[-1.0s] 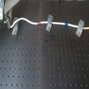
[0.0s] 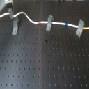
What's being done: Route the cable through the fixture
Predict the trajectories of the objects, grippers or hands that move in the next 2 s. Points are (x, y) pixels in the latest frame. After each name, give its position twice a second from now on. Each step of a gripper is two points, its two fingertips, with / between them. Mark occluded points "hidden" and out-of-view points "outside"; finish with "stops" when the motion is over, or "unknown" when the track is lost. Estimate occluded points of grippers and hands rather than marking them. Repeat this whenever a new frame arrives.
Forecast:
white cable with colored bands: (41, 22) (41, 22) (42, 23) (42, 23) (43, 22)
robot gripper: (12, 18)/(14, 17) (10, 18)/(12, 16) (8, 17)/(10, 16) (9, 17)/(11, 16) (9, 18)/(11, 17)

